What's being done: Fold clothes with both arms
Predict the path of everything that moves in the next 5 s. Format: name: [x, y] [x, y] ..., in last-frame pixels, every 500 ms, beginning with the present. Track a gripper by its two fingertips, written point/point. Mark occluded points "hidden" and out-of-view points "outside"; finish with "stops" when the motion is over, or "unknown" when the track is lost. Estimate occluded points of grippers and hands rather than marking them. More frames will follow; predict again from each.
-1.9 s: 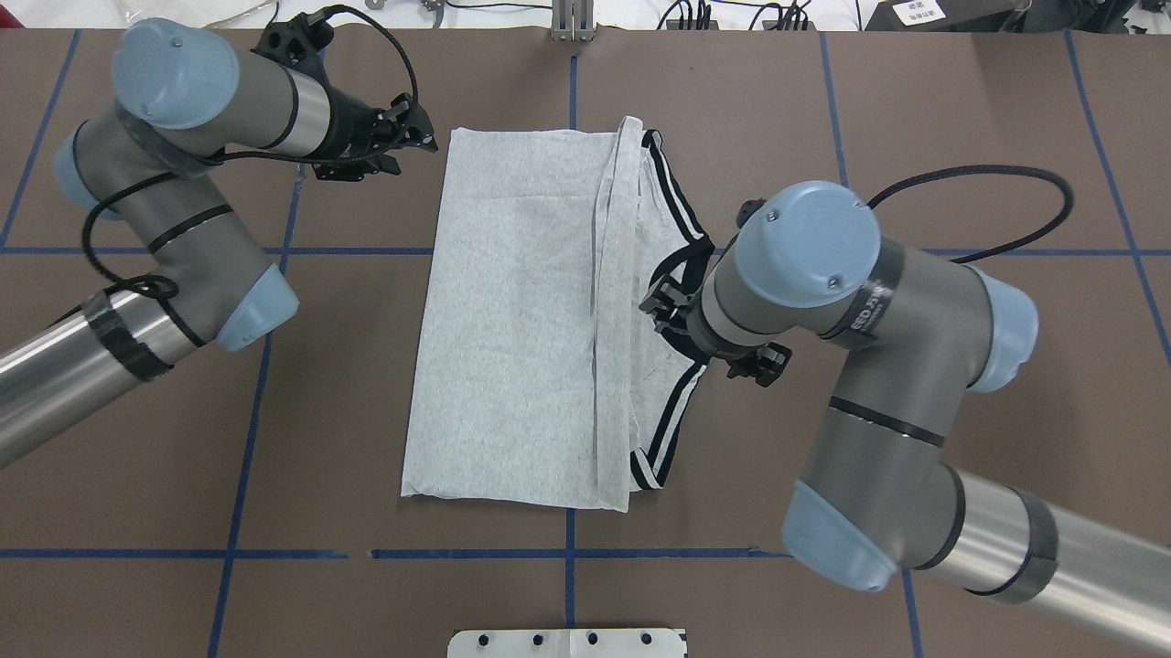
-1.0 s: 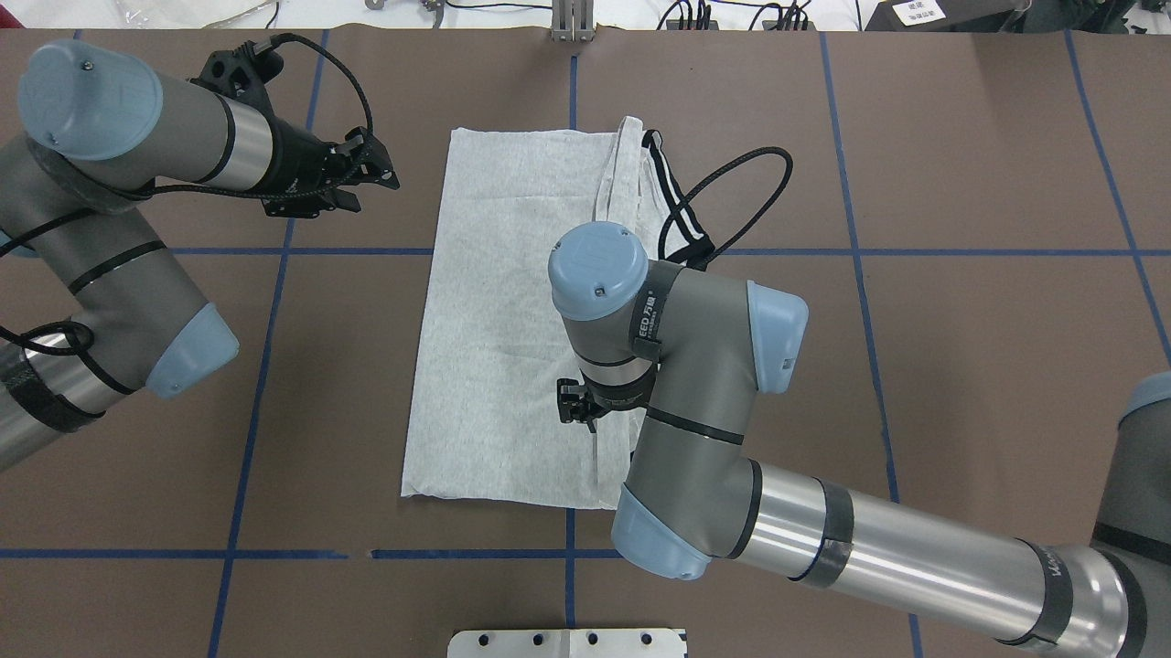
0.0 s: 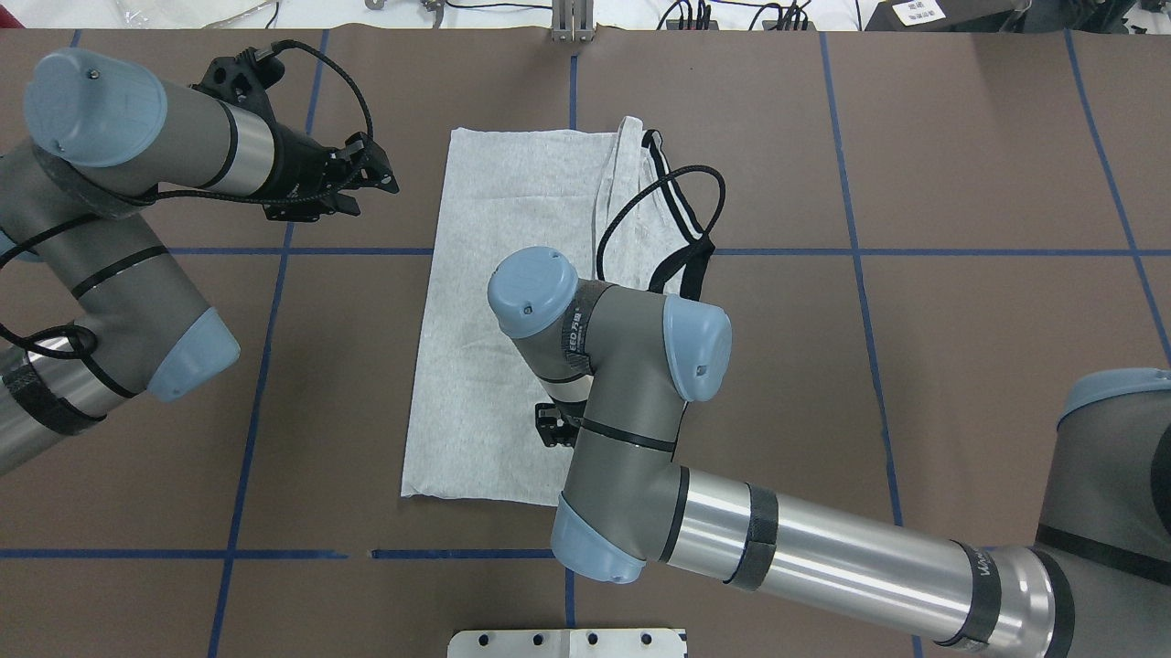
robot's right gripper: [590, 454]/[657, 441] [610, 460]/[677, 445] [691, 474]/[760, 451] [707, 473]/[778, 447] [656, 458]/[727, 432] [614, 445]/[683, 421] [617, 448]/[684, 425] [624, 455]/[690, 432] [658, 439]/[723, 415] [697, 428]/[764, 402] [633, 347]/[699, 326]

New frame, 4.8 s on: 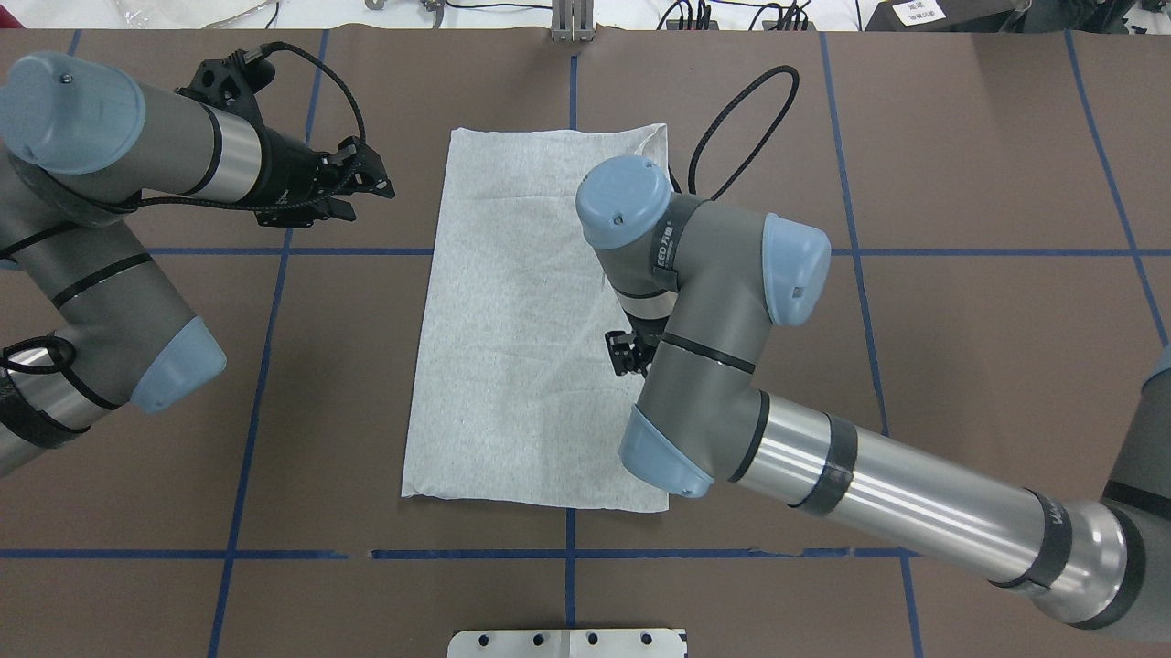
robot's left gripper: [354, 211]/[390, 191] [353, 212]/[389, 191] [351, 213]/[389, 191] [352, 213]/[389, 191] [354, 211]/[391, 190] [355, 210]/[392, 188] [349, 217]/[390, 193] [337, 228]/[396, 195] stops
robot's right gripper: [652, 378]/[720, 355] [607, 280]/[671, 264] [626, 239]/[688, 226] [661, 223]/[723, 213] [667, 232]/[734, 228] [638, 281]/[707, 303] [600, 360]/[657, 407] [595, 434]/[647, 486] [606, 450]/[658, 500] [613, 437]/[661, 484] [617, 436]/[663, 481]

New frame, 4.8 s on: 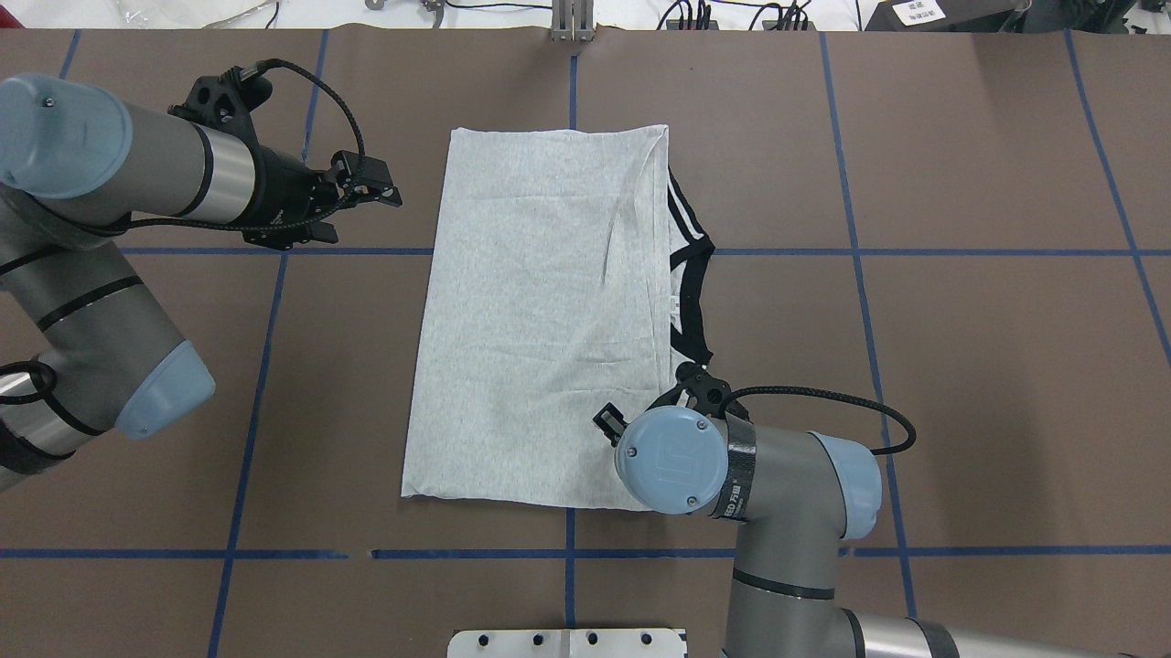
grey shirt with black stripes: [554, 318] [555, 319] [556, 322] [558, 329] [571, 344] [574, 347] [574, 347] [574, 347] [574, 347] [575, 343] [577, 316]
robot's left gripper: [337, 232]/[396, 200] [337, 231]/[396, 198] [325, 239]/[383, 206] [357, 292]/[415, 259] [426, 434]/[485, 393] [427, 538]/[488, 497] [422, 556]/[478, 521] [426, 548]/[472, 518] [442, 537]/[460, 526] [459, 527]/[461, 526] [460, 505]/[461, 504]
robot's right gripper: [617, 435]/[664, 481] [625, 445]/[656, 476] [636, 463]/[641, 468] [642, 464]/[647, 468] [668, 469]/[672, 474] [674, 473]/[679, 477] [674, 473]/[679, 478] [674, 473]/[679, 478] [673, 473]/[678, 478] [673, 472]/[678, 476] [684, 464]/[689, 469]

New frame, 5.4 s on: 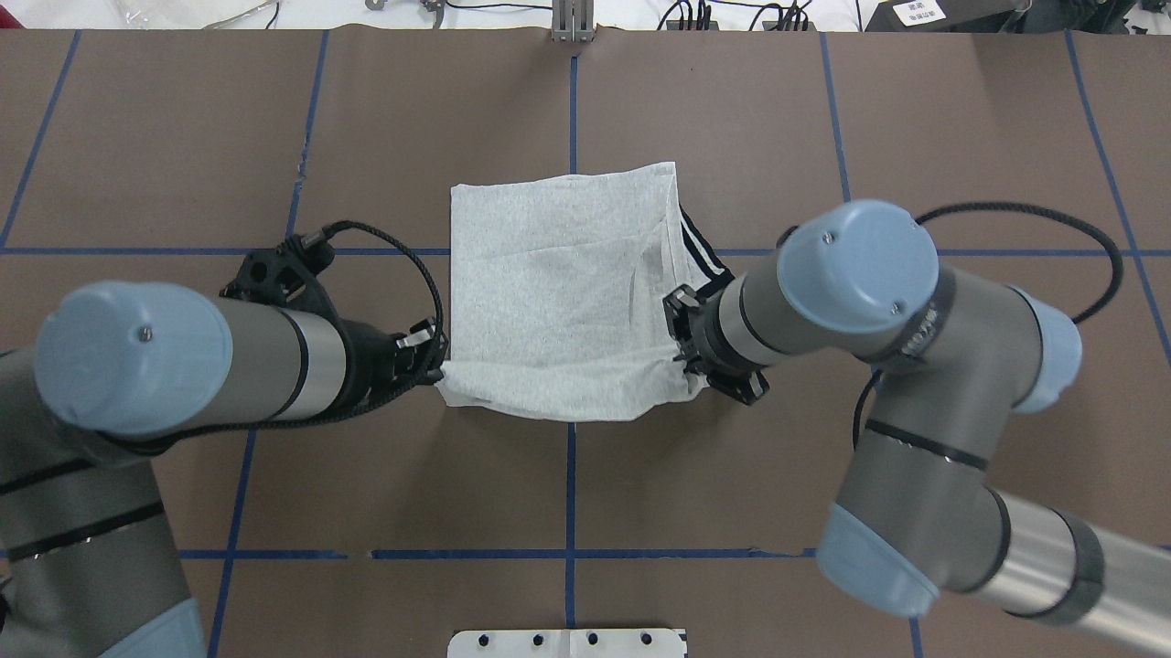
grey shirt with black stripes: [578, 294] [581, 282] [584, 270] stops
robot's left gripper: [434, 382]/[436, 381] [433, 289]/[434, 288] [452, 258]/[453, 257] [433, 197]/[452, 185] [390, 130]/[427, 112] [339, 131]/[380, 126] [173, 124]/[214, 133] [1, 118]/[57, 136] outside outside outside
robot's right gripper: [682, 366]/[686, 372] [657, 266]/[661, 271] [657, 235]/[661, 240] [641, 180]/[666, 202] [698, 83]/[755, 119] [784, 89]/[847, 115] [948, 100]/[1015, 116] [1073, 111]/[1146, 114] [1120, 123]/outside [1147, 168]/outside [1169, 206]/outside

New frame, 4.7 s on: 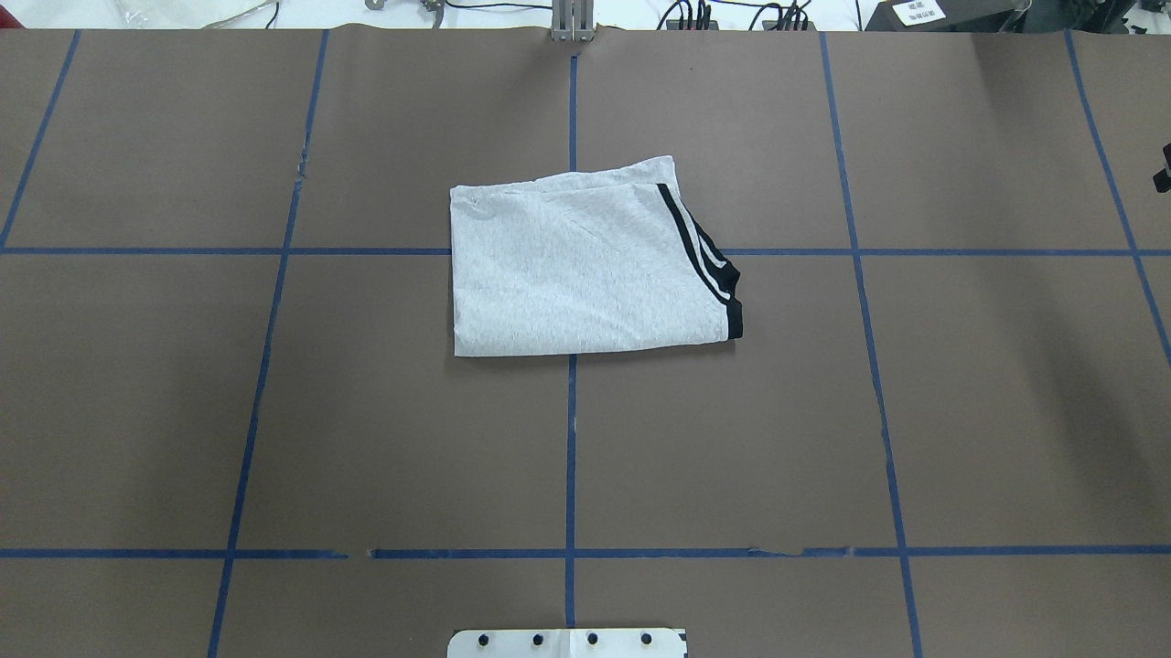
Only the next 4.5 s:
robot's right gripper: [1160, 188]/outside outside outside [1159, 222]/outside [1153, 220]/outside [1151, 218]/outside [1147, 219]/outside [1143, 220]/outside stops

